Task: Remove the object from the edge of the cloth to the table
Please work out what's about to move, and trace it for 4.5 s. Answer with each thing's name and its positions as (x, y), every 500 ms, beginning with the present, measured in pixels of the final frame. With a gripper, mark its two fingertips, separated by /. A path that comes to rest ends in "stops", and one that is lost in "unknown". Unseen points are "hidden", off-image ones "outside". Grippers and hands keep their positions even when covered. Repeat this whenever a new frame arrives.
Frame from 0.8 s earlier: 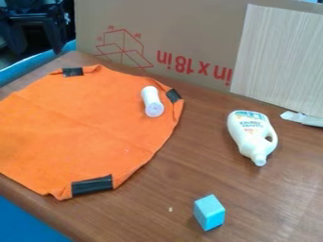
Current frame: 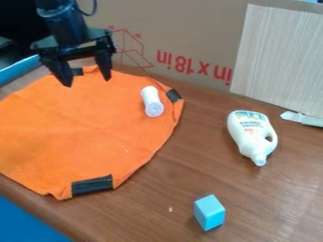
small white cylindrical bottle: (152, 102) (152, 102) (152, 102) (152, 102) (149, 102) (144, 102) (141, 98) (179, 101) (196, 130) (183, 148)
black robot gripper: (69, 86)/(107, 80) (98, 89)/(136, 87) (115, 93)/(152, 92) (128, 98)/(162, 96) (130, 101)/(159, 99) (130, 104)/(153, 102) (130, 101)/(149, 99) (167, 102)/(188, 102) (184, 131)/(207, 133) (171, 148)/(194, 151)

